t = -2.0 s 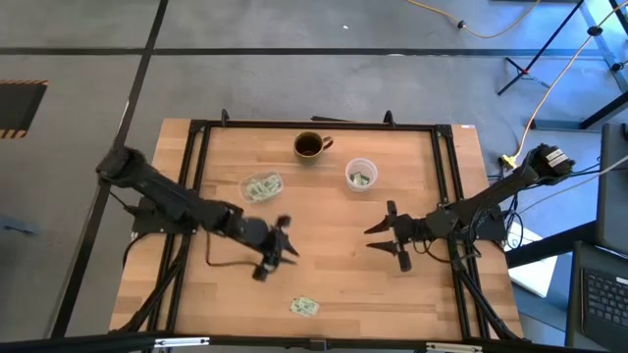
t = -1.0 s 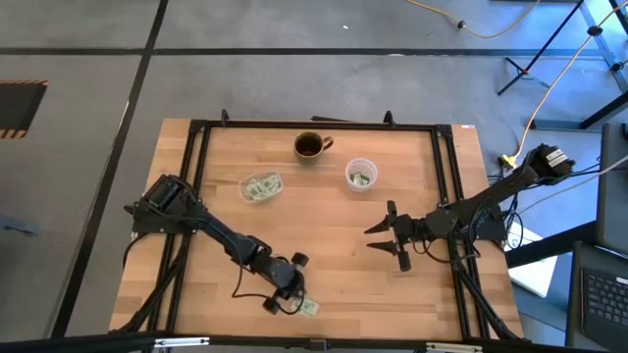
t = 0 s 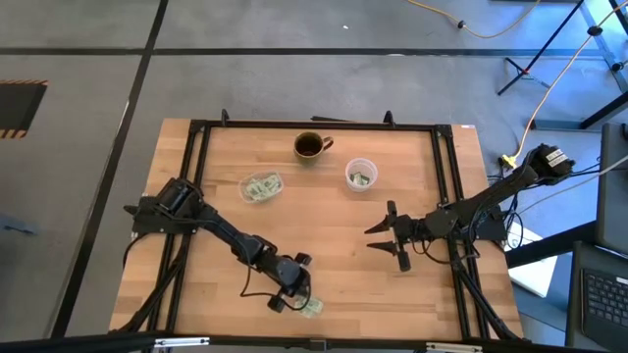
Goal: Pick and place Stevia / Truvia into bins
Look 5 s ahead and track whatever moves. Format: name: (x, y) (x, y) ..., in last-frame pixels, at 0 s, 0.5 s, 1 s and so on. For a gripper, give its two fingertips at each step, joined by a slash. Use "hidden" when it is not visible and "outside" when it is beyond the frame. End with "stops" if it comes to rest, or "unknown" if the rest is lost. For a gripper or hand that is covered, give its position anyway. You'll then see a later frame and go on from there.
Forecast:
robot's left gripper: (306, 291)/(305, 292) (311, 274)/(311, 274) (313, 249)/(313, 249) (269, 247)/(269, 247) (261, 250)/(261, 250) (266, 248)/(266, 252) (268, 253)/(268, 257) (266, 253)/(266, 253) (265, 250)/(265, 254) (265, 252)/(265, 252) (263, 228)/(263, 228)

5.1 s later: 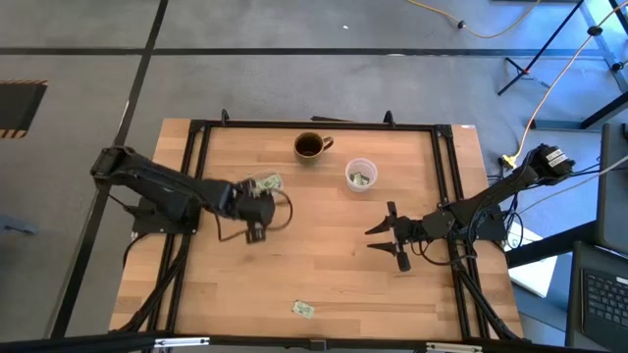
green and white sweetener packet: (303, 309) (303, 309) (303, 309) (303, 309) (303, 309) (303, 309) (303, 309) (306, 311) (304, 303) (291, 261) (276, 216)
robot's left gripper: (264, 214)/(264, 214) (262, 192)/(262, 192) (260, 196)/(260, 197) (259, 191)/(260, 195) (284, 236)/(283, 240) (301, 294)/(298, 299) (302, 305)/(299, 309) (301, 302)/(298, 306) (300, 303)/(299, 304) (289, 273)/(289, 274) (258, 200)/(258, 200)

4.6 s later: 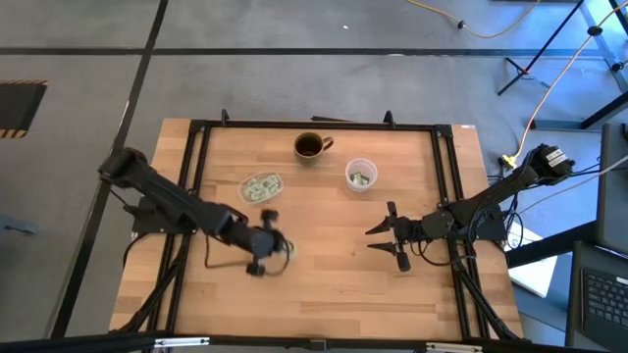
green and white sweetener packet: (287, 250) (272, 203) (269, 184) stops
robot's left gripper: (283, 249)/(283, 250) (254, 196)/(254, 197) (255, 189)/(255, 189) (254, 191)/(255, 193) (249, 187)/(251, 192) (270, 183)/(271, 187) (255, 183)/(255, 188) (248, 182)/(249, 186) stops
robot's right gripper: (367, 247)/(365, 235) (367, 247)/(365, 235) (367, 247)/(365, 235) (367, 247)/(365, 235) (367, 247)/(365, 235) (369, 242)/(368, 230) (381, 211)/(381, 201) (388, 197)/(388, 188) (397, 193)/(397, 183) stops

